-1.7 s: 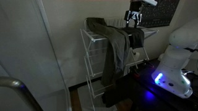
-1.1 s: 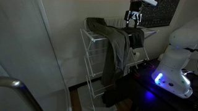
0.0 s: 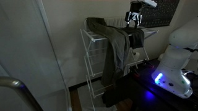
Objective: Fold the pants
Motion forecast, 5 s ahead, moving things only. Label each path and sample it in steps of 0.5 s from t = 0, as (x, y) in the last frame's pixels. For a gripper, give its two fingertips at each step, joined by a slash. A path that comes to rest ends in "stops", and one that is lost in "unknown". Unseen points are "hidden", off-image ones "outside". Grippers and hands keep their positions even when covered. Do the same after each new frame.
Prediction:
dark grey garment: (132, 38) (132, 38) (132, 38) (132, 38) (131, 38) (130, 38) (127, 38) stops
gripper: (135, 29)/(128, 28) (138, 34)/(133, 32) (140, 40)/(136, 38) (137, 44)/(134, 42) (134, 45)/(133, 42) (131, 45)/(131, 42) (126, 44)/(126, 41) (125, 44)/(125, 42) (124, 44)/(123, 41) (121, 43)/(121, 41) (123, 43)/(123, 43)

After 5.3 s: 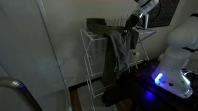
olive green pants: (113, 46) (113, 42) (113, 39) (112, 36) (111, 35) (111, 37) (111, 40) stops
gripper: (124, 36)/(124, 36) (122, 20)/(122, 20) (118, 9)/(118, 9) (113, 5)/(113, 4) (110, 6)/(110, 5) (110, 16)/(110, 15) (112, 19)/(109, 15) (117, 11)/(112, 4) (116, 6)/(108, 1) (116, 9)/(105, 10) (121, 16)/(109, 22)

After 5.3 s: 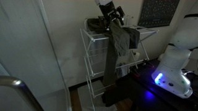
gripper: (122, 26)/(111, 33) (119, 40)/(110, 47) (112, 49)/(103, 55) (110, 50)/(102, 56) (113, 47)/(106, 54) (115, 44)/(109, 53) (115, 42)/(109, 51) (118, 41)/(112, 50) (117, 41)/(112, 50) (117, 40)/(112, 49) (117, 38)/(112, 47)

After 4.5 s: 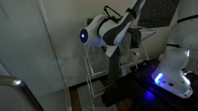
olive green pants: (114, 41) (114, 41) (114, 41) (113, 42) (111, 43) (109, 44) (107, 43) (110, 32) (116, 24) stops
gripper: (117, 40)/(112, 49) (117, 38)/(112, 47) (117, 39)/(114, 44) (116, 41)/(116, 42) (116, 40)/(116, 40) (112, 36)/(112, 36) (110, 26)/(110, 26) (115, 7)/(115, 7) outside (110, 2)/(110, 2) (104, 3)/(104, 3)

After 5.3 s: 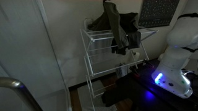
olive green pants: (116, 23) (116, 26) (116, 27) stops
gripper: (103, 2)/(103, 2) (105, 12)/(105, 12) (111, 13)/(108, 10) (127, 4)/outside (142, 8)/(134, 6) (142, 19)/(135, 18) (133, 23)/(131, 22) (125, 13)/(124, 13) (136, 13)/(131, 12) (138, 20)/(132, 21) (135, 26)/(133, 27)

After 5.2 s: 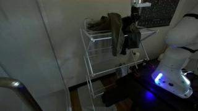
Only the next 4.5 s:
olive green pants: (116, 28) (115, 27) (115, 25) (113, 25) (112, 29) (111, 30) (111, 30) stops
gripper: (134, 26)/(134, 26) (134, 25)/(133, 25) (128, 13)/(128, 13) (117, 10)/(117, 10) (108, 20)/(108, 20) (107, 23)/(107, 23) (111, 15)/(106, 12) (115, 7)/(108, 1) (127, 10)/(119, 6) (132, 26)/(124, 24)

